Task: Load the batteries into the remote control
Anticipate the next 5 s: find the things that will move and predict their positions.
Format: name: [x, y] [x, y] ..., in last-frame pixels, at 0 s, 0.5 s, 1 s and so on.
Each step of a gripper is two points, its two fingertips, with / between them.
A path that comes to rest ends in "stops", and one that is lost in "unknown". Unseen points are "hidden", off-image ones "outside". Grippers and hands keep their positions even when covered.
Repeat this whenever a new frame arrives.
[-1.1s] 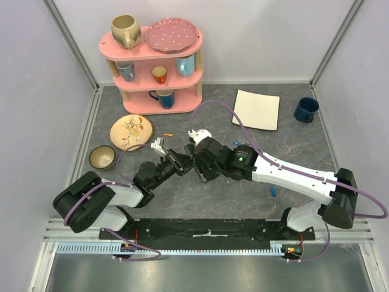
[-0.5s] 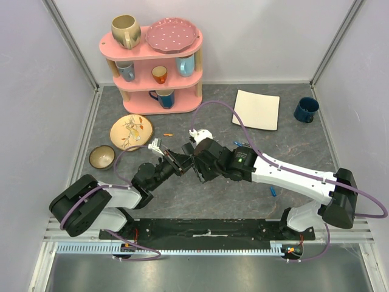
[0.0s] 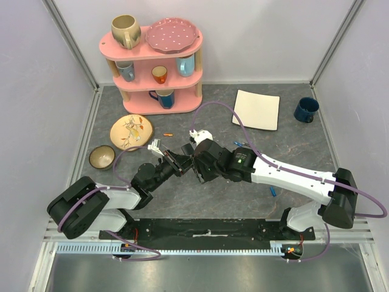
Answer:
black remote control: [193, 161] [193, 162] [193, 163] [194, 164] [194, 165] [195, 167] [196, 167] [197, 168] [198, 166] [199, 159] [195, 152]
robot's left gripper: [199, 157]/[199, 157] [199, 159]/[199, 158] [199, 160]/[199, 159] [199, 161]/[200, 161] [200, 163]/[201, 162] [201, 163]/[201, 162] [201, 164]/[202, 163] [203, 165]/[203, 164] [202, 164]/[202, 164] [203, 156]/[203, 155] [200, 151]/[201, 151]
robot's right gripper: [198, 175]/[205, 171] [198, 177]/[205, 172] [198, 178]/[205, 173] [198, 179]/[205, 175] [199, 179]/[206, 175] [199, 179]/[206, 175] [200, 179]/[207, 175] [201, 179]/[209, 175] [202, 178]/[208, 174] [203, 175]/[210, 168] [212, 174]/[221, 165]

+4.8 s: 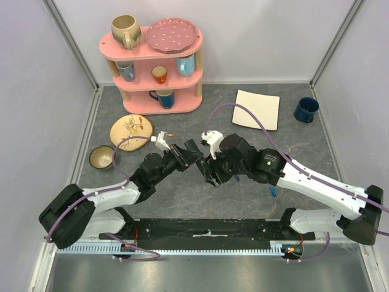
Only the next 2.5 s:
black remote control: [198, 157] [188, 143] [183, 145] [185, 147] [190, 150] [190, 150]
robot's left gripper: [201, 154]/[202, 153] [185, 139]/[187, 139] [182, 140]/[184, 141] [184, 144]/[189, 146] [179, 138]/[199, 143] [156, 153]/[177, 151]
robot's right gripper: [205, 179]/[214, 170] [228, 169]/[240, 163] [233, 168]/[246, 163] [237, 169]/[250, 164] [241, 170]/[254, 166] [241, 169]/[254, 165]

